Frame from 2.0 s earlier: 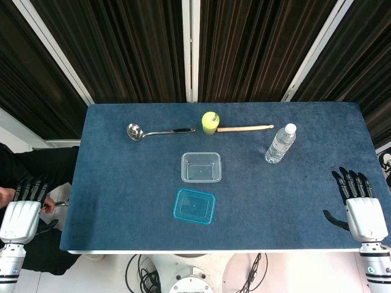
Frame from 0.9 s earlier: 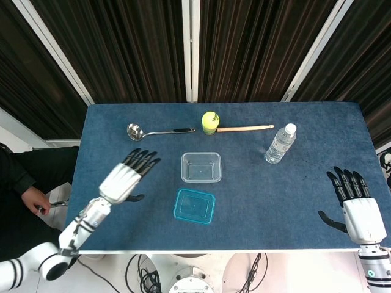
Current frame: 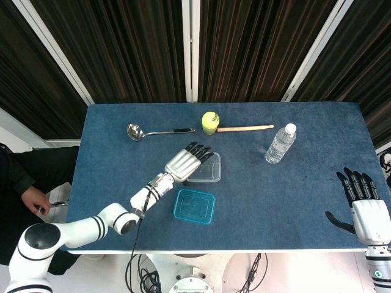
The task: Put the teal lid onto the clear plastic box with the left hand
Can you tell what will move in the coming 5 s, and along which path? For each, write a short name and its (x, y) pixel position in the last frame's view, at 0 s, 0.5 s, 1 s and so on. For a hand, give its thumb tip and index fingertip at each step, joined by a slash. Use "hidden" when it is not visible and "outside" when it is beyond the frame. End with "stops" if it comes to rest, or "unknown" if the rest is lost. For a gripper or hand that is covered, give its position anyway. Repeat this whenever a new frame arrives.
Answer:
teal plastic lid: (194, 206) (194, 206) (194, 206) (194, 206) (194, 206) (194, 206) (194, 206) (194, 200) (192, 180) (197, 165) (200, 164)
left robot hand: (189, 185)/(214, 153) (181, 176)/(203, 144) (173, 207)/(195, 175) (173, 222)/(197, 189) (178, 221)/(199, 188) (183, 221)/(202, 189) (186, 220)/(204, 189) (182, 216)/(203, 183) (176, 194)/(202, 163) (181, 176)/(210, 150) (184, 173)/(214, 149)

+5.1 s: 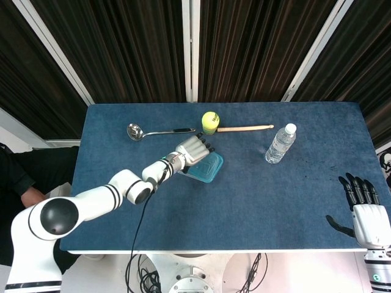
left robot hand: (185, 173)/(214, 149) (185, 173)/(213, 148) (185, 174)/(212, 146) (185, 175)/(211, 147) (185, 176)/(210, 148) (183, 180)/(207, 150) (177, 188)/(200, 158) (172, 194)/(193, 166) (174, 190)/(195, 161) (177, 184)/(196, 154) (176, 184)/(195, 155)

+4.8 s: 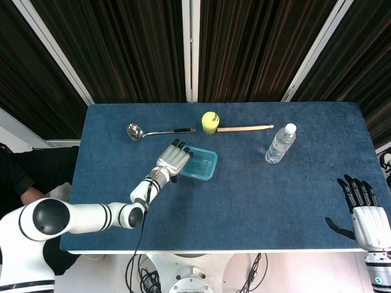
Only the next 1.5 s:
left robot hand: (175, 183)/(194, 153) (178, 187)/(197, 159) (182, 197)/(204, 170) (185, 202)/(208, 176)

